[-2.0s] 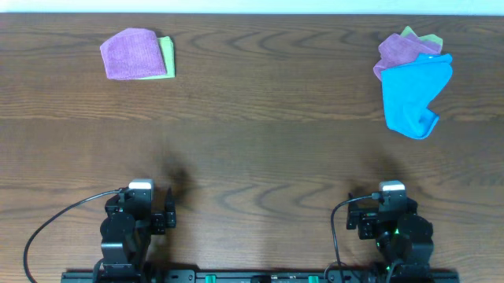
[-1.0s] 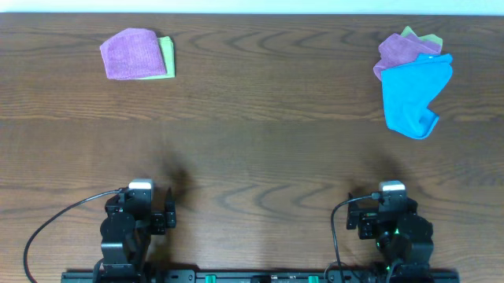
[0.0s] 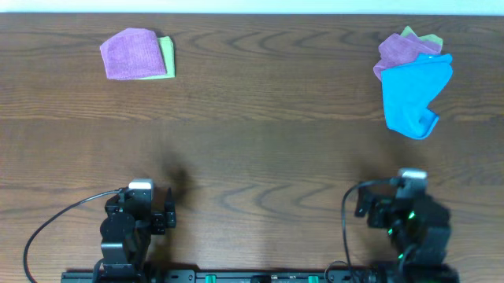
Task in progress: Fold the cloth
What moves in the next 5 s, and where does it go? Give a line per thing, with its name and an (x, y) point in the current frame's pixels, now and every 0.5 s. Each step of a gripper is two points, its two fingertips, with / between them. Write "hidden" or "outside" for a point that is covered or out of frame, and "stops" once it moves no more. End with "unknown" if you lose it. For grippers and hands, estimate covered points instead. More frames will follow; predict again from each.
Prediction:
blue cloth: (413, 93) (413, 93) (413, 93) (413, 93) (413, 93) (413, 93) (392, 96) (367, 100) (341, 103) (318, 111) (294, 119)
robot's right gripper: (361, 183)/(402, 186) (398, 104)/(444, 116) (421, 61)/(460, 78) (416, 67)/(451, 83) (412, 77)/(445, 93) (416, 87)/(436, 98) (418, 99)/(418, 99) (412, 82)/(412, 82) (333, 81)/(333, 81) (293, 91)/(318, 82) (319, 100)/(354, 94)

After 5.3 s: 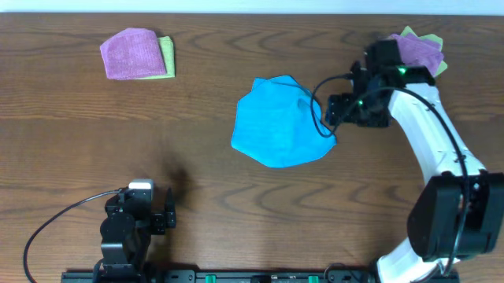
blue cloth: (280, 124) (280, 124) (280, 124) (280, 124) (290, 116) (302, 107) (310, 100) (303, 105) (266, 114) (244, 120) (244, 120)
robot's left gripper: (130, 188)/(169, 190) (134, 186)/(173, 186) (150, 186)/(185, 189) (150, 186)/(186, 189) (151, 186)/(186, 189) (155, 191)/(183, 184) (162, 189)/(187, 180) (165, 186)/(189, 179) (164, 186)/(188, 178) (163, 184)/(187, 177) (165, 174)/(190, 163)
robot's right gripper: (326, 120)/(358, 123) (319, 142)/(340, 149) (319, 136)/(335, 142) (325, 140)/(325, 140) (349, 78)/(349, 78) (359, 88)/(359, 88) (316, 63)/(316, 63) (275, 71)/(275, 71) (187, 127)/(197, 119) (200, 129)/(214, 121) (264, 111)/(281, 112)

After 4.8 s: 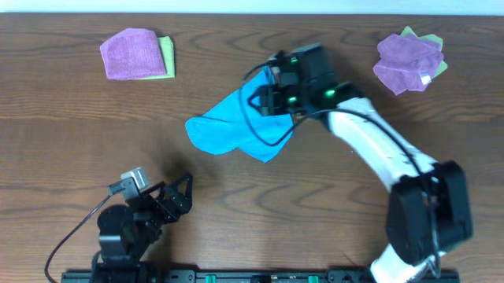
robot's left gripper: (166, 183)/(190, 175) (164, 138)/(192, 124) (183, 136)/(205, 118) (185, 134)/(206, 115) stops
robot's right gripper: (251, 102)/(268, 101) (267, 120)/(286, 122) (268, 144)/(283, 150) (258, 156)/(274, 163) (255, 151)/(271, 158) (267, 151)/(267, 151) (269, 142)/(283, 150) (265, 140)/(277, 150) (264, 140)/(275, 155) (269, 136)/(278, 149) (262, 140)/(272, 154)

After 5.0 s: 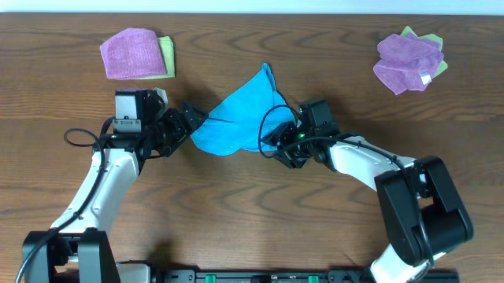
blue cloth: (247, 117) (247, 118) (247, 118) (260, 122) (270, 126) (273, 127) (274, 127) (273, 128) (273, 128) (275, 128) (275, 100)
robot's left gripper: (186, 134)/(207, 114) (186, 134)/(207, 114) (186, 134)/(207, 114) (187, 139)/(208, 119) (216, 158)/(238, 138) (224, 155)/(243, 134) (236, 154)/(244, 144) (237, 158)/(248, 146) (236, 165)/(243, 159) (247, 168)/(248, 168) (240, 108)/(240, 107)
robot's right gripper: (262, 140)/(272, 154) (265, 144)/(273, 154) (267, 149)/(270, 153) (291, 152)/(291, 152) (315, 141)/(315, 141) (314, 141)/(314, 141) (314, 141)/(314, 141) (314, 140)/(314, 140) (314, 138)/(314, 138) (313, 137)/(313, 137) (311, 102)/(311, 102)

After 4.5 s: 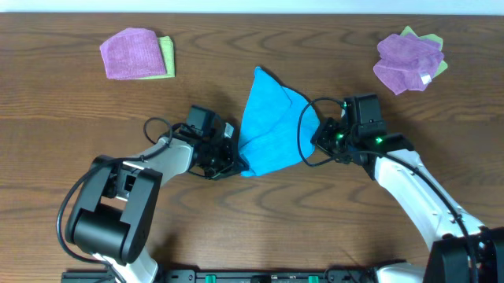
blue cloth: (275, 128) (275, 100) (274, 74) (267, 55) (266, 45) (266, 46) (268, 70) (269, 94) (269, 110) (268, 126) (265, 135)
robot's left gripper: (247, 168)/(248, 168) (240, 108)/(240, 107) (232, 48)/(232, 47) (223, 33)/(224, 33) (220, 23)/(220, 22) (221, 39)/(222, 38) (223, 76)/(224, 76) (222, 113)/(222, 113) (228, 135)/(229, 135) (224, 168)/(224, 168) (222, 178)/(223, 178)
robot's right gripper: (313, 137)/(313, 137) (311, 102)/(311, 102) (324, 59)/(324, 59) (322, 29)/(322, 29) (328, 11)/(328, 11) (323, 32)/(323, 32) (324, 72)/(324, 72) (325, 99)/(325, 99) (325, 134)/(325, 134) (322, 164)/(322, 164) (321, 172)/(321, 172)

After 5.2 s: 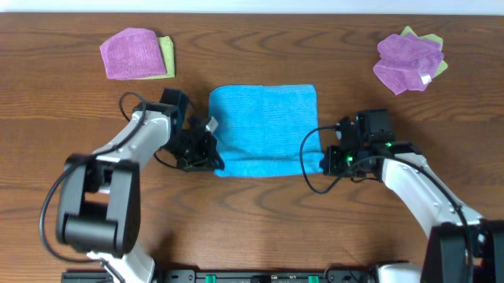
blue cloth: (265, 130) (265, 112) (265, 107) (262, 103) (260, 101) (260, 101) (255, 100) stops
robot's left gripper: (223, 166)/(223, 166) (222, 129)/(222, 129) (221, 102)/(221, 102) (220, 93)/(221, 93) (216, 91)/(217, 90) (218, 93)/(218, 93) (214, 92)/(215, 92) (196, 94)/(218, 84) (187, 92)/(210, 81) (210, 82)/(210, 82) (214, 97)/(215, 96)
robot's right gripper: (321, 162)/(321, 162) (320, 128)/(320, 128) (320, 112)/(320, 112) (317, 94)/(317, 94) (313, 95)/(313, 95) (314, 91)/(314, 91) (312, 90)/(315, 91) (315, 88)/(322, 90) (320, 84)/(328, 86) (309, 85)/(330, 101) (305, 89)/(323, 107)

